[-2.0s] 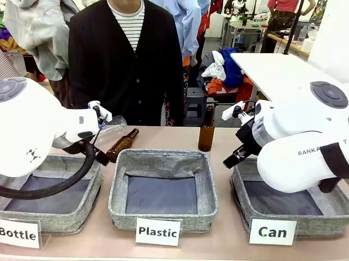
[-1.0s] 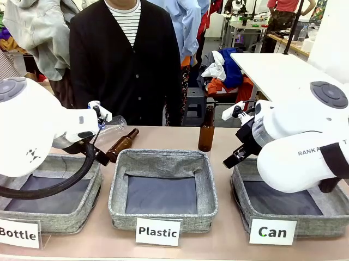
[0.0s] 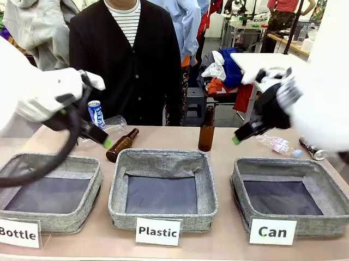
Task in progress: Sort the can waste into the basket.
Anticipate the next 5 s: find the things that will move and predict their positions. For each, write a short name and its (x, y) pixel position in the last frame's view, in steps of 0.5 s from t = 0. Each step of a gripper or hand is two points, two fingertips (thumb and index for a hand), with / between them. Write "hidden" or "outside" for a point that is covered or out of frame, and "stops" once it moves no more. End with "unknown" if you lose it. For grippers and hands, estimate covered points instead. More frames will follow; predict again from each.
brown glass bottle: (207, 130) (207, 130) (207, 130) (207, 130) (207, 130) (207, 130) (193, 123) (143, 100) (83, 139) (68, 187) (61, 190)
hand on the right: outside outside (178, 113)/(179, 116) (193, 108)/(210, 107) (197, 130)/(215, 133) (198, 141)/(212, 147) (183, 132)/(194, 136) (128, 108)/(142, 110) (83, 134)/(84, 157) (63, 172)/(81, 189) (64, 163)/(78, 177)
robot's left gripper: (106, 145)/(85, 136) (35, 122)/(32, 126) outside outside outside (24, 105)/(23, 116) (47, 101)/(43, 98) (47, 102)/(46, 99) outside outside outside
robot's right gripper: (258, 132)/(235, 138) (302, 123)/(302, 107) outside (345, 157)/outside (348, 155)/outside stops

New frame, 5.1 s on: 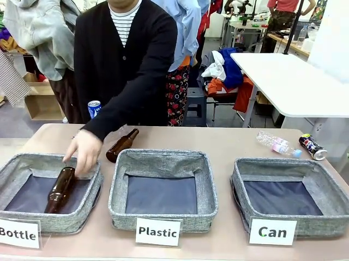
brown glass bottle: (60, 190) (51, 190) (43, 190) (51, 190) (65, 191) (69, 191) (63, 191) (55, 191) stops
hand on the right: (64, 161)/(77, 175) (128, 143)/(136, 150) (191, 125)/(195, 126) outside outside (164, 127)/(170, 129) (152, 106)/(154, 109) (140, 105)/(142, 108) (129, 121)/(134, 126) (118, 137)/(125, 144) (114, 142)/(123, 151)
robot's left gripper: outside outside (50, 107)/(43, 92) (58, 110)/(50, 95) (66, 113)/(56, 99) (82, 125)/(73, 113) (87, 118)/(77, 107) (97, 116)/(87, 107) (61, 121)/(57, 109) outside outside

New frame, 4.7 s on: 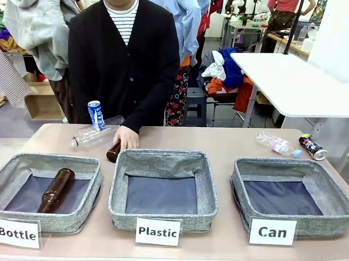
brown glass bottle: (57, 191) (58, 191) (58, 191) (58, 191) (57, 191) (49, 191) (48, 191) (52, 191) stops
brown glass bottle: (122, 146) (122, 145) (96, 152) (74, 164) (68, 196) (63, 196) (64, 196) (68, 197) stops
hand on the right: (114, 143)/(122, 151) (115, 141)/(124, 151) (87, 148)/(100, 165) (62, 160)/(79, 181) (53, 190)/(71, 208) (89, 137)/(99, 149) (140, 107)/(146, 113) (168, 117)/(173, 120) outside outside (179, 128)/(186, 129)
robot's left gripper: outside outside outside outside outside outside outside (39, 111)/(28, 100) (68, 118)/(58, 109) (85, 119)/(74, 110) (87, 120)/(76, 111)

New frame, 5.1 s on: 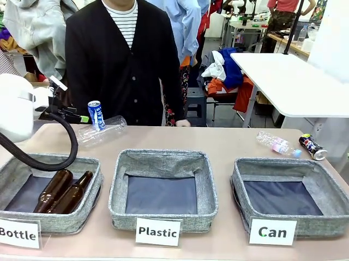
small plastic bottle with blue cap: (278, 144) (278, 144) (278, 144) (278, 144) (278, 145) (270, 142) (249, 118) (213, 129) (193, 164) (178, 190) (161, 195)
blue Pocari Sweat can: (97, 116) (97, 116) (97, 116) (97, 116) (97, 116) (96, 116) (94, 114) (76, 105) (14, 115) (2, 118) (38, 111)
hand on the right: (179, 128)/(186, 129) (216, 127)/(223, 126) (252, 130)/(266, 128) (261, 142)/(276, 135) (262, 146)/(278, 139) (254, 143)/(270, 135) (231, 118)/(252, 110) (197, 127)/(224, 122) (180, 157)/(206, 158) (178, 157)/(209, 162) (183, 107)/(201, 105)
robot's left gripper: (87, 120)/(76, 111) (97, 117)/(84, 110) (102, 114)/(88, 107) (102, 113)/(87, 107) (103, 111)/(91, 106) (102, 109)/(94, 106) (101, 108)/(93, 105) (82, 98)/(77, 93) (9, 104)/(12, 99) outside/(4, 102) (29, 104)/(41, 93)

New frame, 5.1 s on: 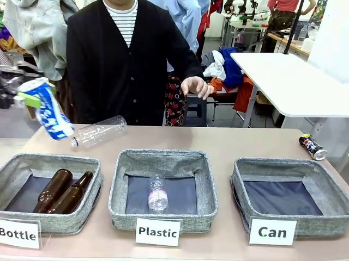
small plastic bottle with blue cap: (158, 195) (156, 195) (154, 195) (153, 195) (151, 195) stops
blue Pocari Sweat can: (47, 109) (100, 128) (152, 148) (204, 168) (256, 187) (298, 203) stops
large clear plastic bottle: (100, 132) (100, 132) (100, 132) (100, 132) (100, 132) (100, 132) (100, 132) (100, 132) (100, 132) (107, 121) (122, 109)
hand on the left: outside outside outside outside outside (118, 98)/(120, 104) (114, 88)/(119, 94) (111, 105)/(116, 113) (108, 123)/(113, 132) (112, 114)/(119, 123) (129, 98)/(136, 108)
robot's left gripper: (41, 104)/(55, 91) (163, 129)/(178, 112) (301, 147)/(305, 130) (286, 145)/(285, 132) (300, 145)/(299, 127) (296, 148)/(295, 125) (251, 134)/(249, 119) (131, 99)/(148, 96) (10, 103)/(37, 111) outside/(4, 131) outside/(14, 131)
robot's right gripper: outside outside outside outside outside outside outside outside (296, 129)/(302, 93) (279, 124)/(288, 87) (279, 124)/(288, 87)

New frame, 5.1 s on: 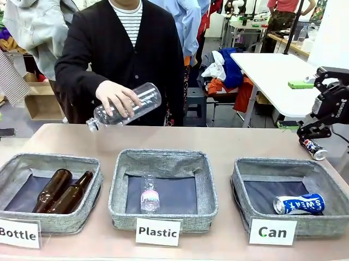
small plastic bottle with blue cap: (150, 195) (150, 195) (150, 195) (136, 193) stops
large clear plastic bottle: (126, 107) (158, 148) (167, 170) (162, 195) stops
hand on the left: (133, 95)/(140, 105) (170, 134)/(177, 147) (179, 158)/(187, 173) (179, 158)/(189, 170) (163, 116)/(167, 121) (143, 97)/(147, 101) (134, 110)/(137, 115) (124, 123)/(125, 127) outside outside outside
robot's right gripper: (279, 124)/(288, 87) (279, 125)/(287, 89) (308, 119)/(298, 107) outside/(326, 106) outside/(323, 108) (346, 131)/(321, 133) (339, 123)/(315, 124) (331, 125)/(308, 124) (328, 144)/(306, 144) (329, 152)/(306, 152) (326, 149)/(304, 149)

